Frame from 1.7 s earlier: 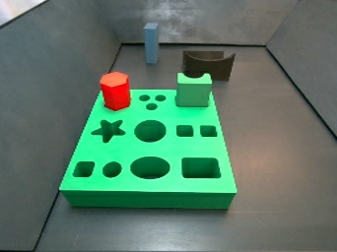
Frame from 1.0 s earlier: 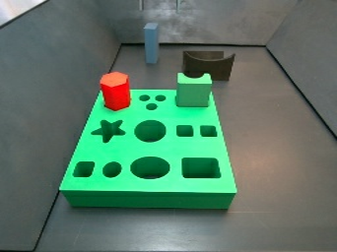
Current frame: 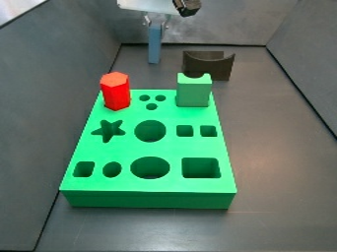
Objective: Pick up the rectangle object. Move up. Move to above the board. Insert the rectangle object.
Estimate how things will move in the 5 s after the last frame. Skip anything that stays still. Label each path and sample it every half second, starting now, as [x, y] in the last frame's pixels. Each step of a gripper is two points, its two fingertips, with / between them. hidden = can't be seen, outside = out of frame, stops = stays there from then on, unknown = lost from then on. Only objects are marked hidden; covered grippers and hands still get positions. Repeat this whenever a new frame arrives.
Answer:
blue rectangular block: [154, 43] [155, 43] [156, 43] [156, 29] [155, 13] [152, 0] hidden hidden hidden hidden hidden
gripper: [165, 38]/[149, 36] [165, 36]/[152, 35] [164, 37]/[151, 36] [165, 23]/[152, 23] [164, 1]/[150, 0] outside outside outside outside outside outside

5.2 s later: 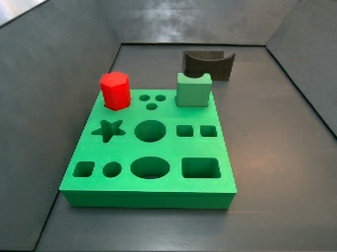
blue rectangular block: hidden [164, 0] [162, 0] [162, 0] [161, 0] [162, 0] [166, 10] [172, 26] [184, 54] [193, 95] [197, 120]
gripper: outside outside outside outside outside outside outside [182, 20]/[179, 12] [193, 48]/[189, 37] [204, 94]/[197, 78] [208, 119]/[199, 102]

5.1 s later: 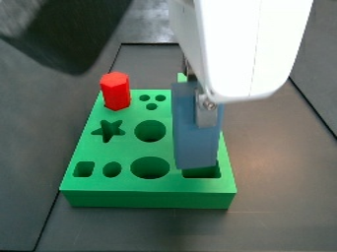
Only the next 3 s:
blue rectangular block: [197, 124] [193, 134] [210, 138] [210, 141] [208, 139] [200, 146] [193, 154]
green board with shaped holes: [150, 147] [150, 147] [150, 147] [150, 147] [149, 148] [144, 150] [139, 152]
gripper: [207, 123]/[199, 106] [204, 133]/[196, 116] [225, 138]/[215, 121] [221, 140]/[211, 123] [219, 136]/[210, 120] [205, 141]/[199, 124] [198, 152]/[194, 132]

